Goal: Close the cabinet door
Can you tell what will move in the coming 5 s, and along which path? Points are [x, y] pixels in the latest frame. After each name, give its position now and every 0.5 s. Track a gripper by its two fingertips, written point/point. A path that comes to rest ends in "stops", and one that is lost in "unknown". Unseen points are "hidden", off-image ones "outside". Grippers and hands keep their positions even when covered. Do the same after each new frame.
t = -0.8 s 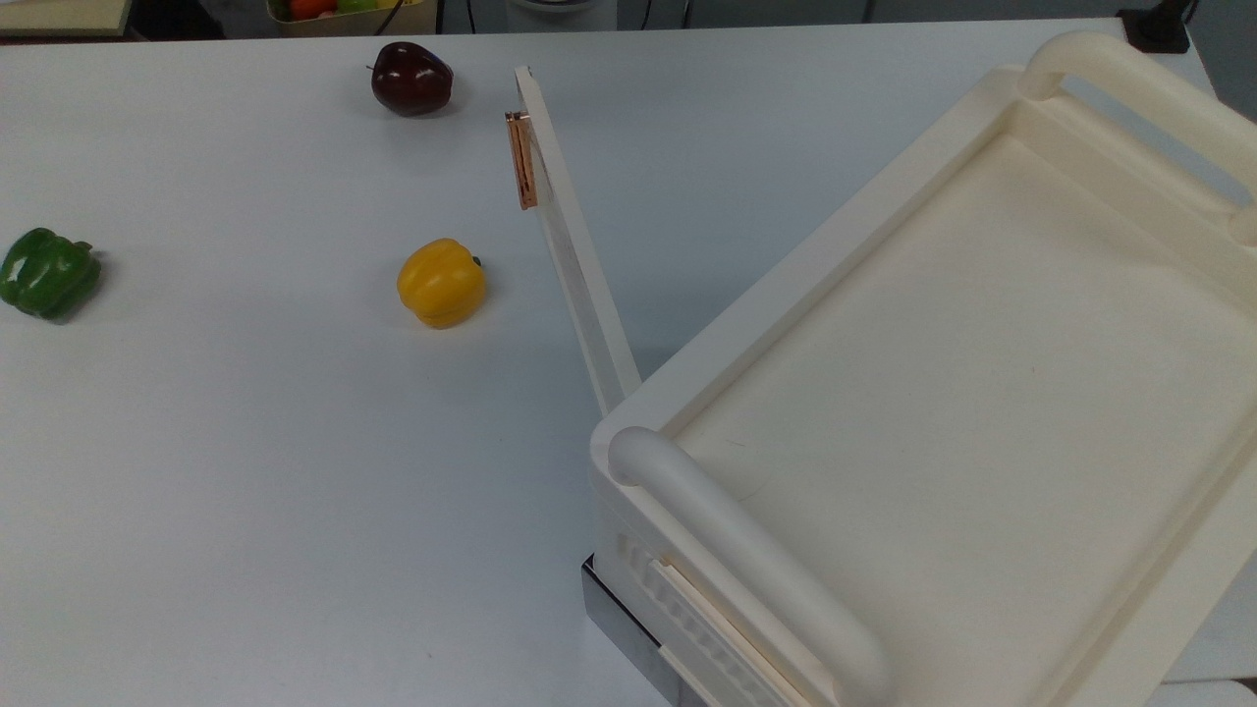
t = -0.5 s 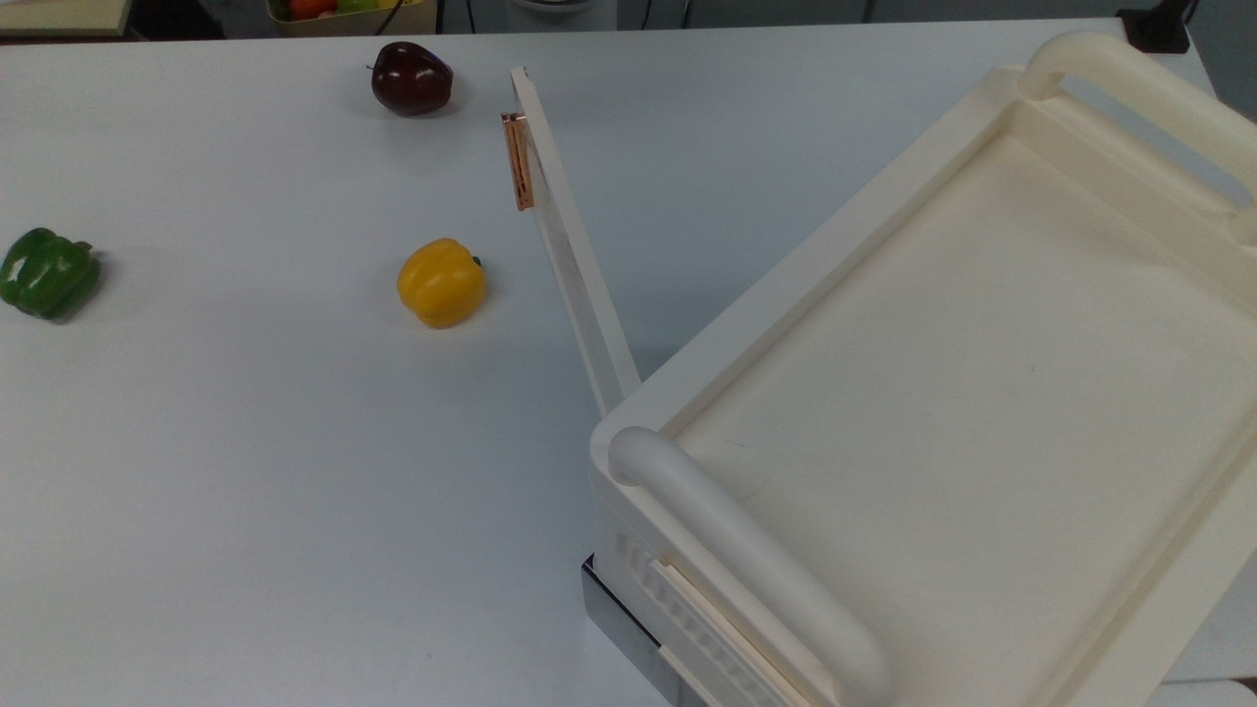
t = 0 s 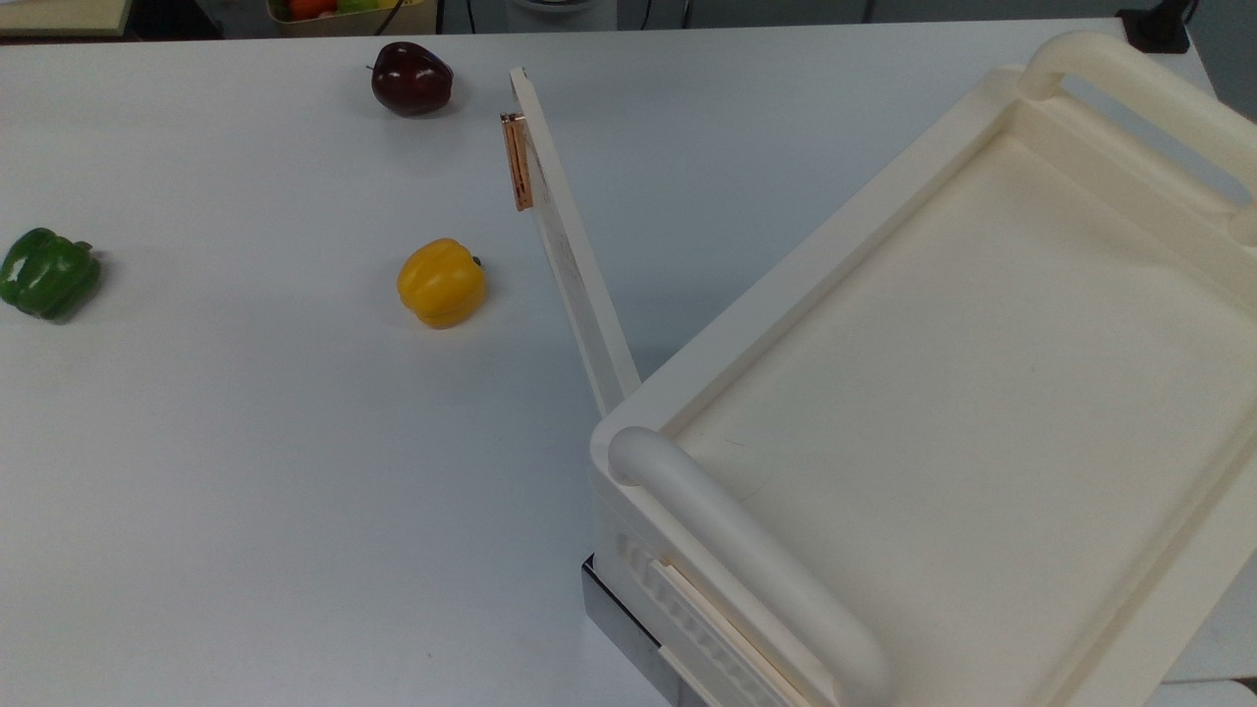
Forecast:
white cabinet door with copper handle: [575, 257] [575, 257] [575, 257] [575, 257] [575, 257] [598, 255] [690, 252] [751, 268] [782, 284] [792, 293] hidden
gripper: outside outside outside [397, 17]/[402, 17] [393, 122]/[395, 124] [514, 177]/[519, 181] [643, 183]/[651, 187] [744, 205]/[755, 209] [774, 249]/[789, 253] [793, 263]/[815, 268] [810, 267]/[832, 272]

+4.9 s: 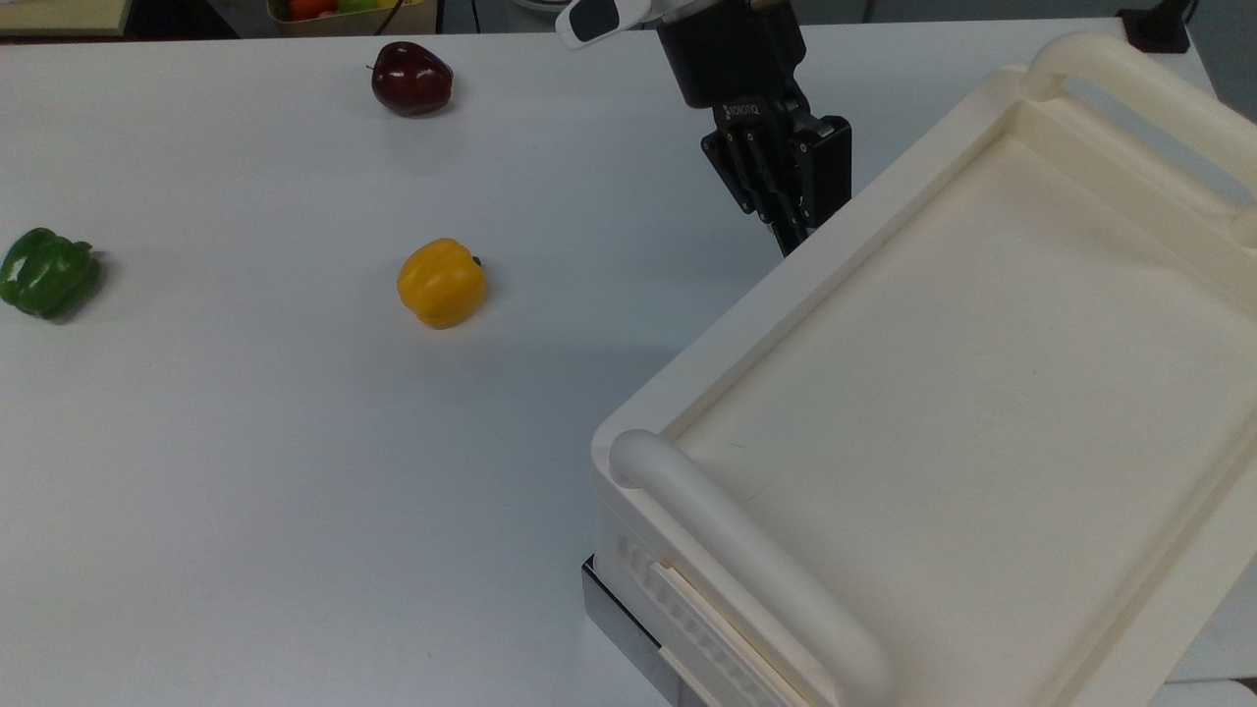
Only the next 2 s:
gripper: [810, 267]/[833, 272] [768, 261]/[790, 269] [543, 117]/[575, 125] [377, 49]/[480, 65] outside

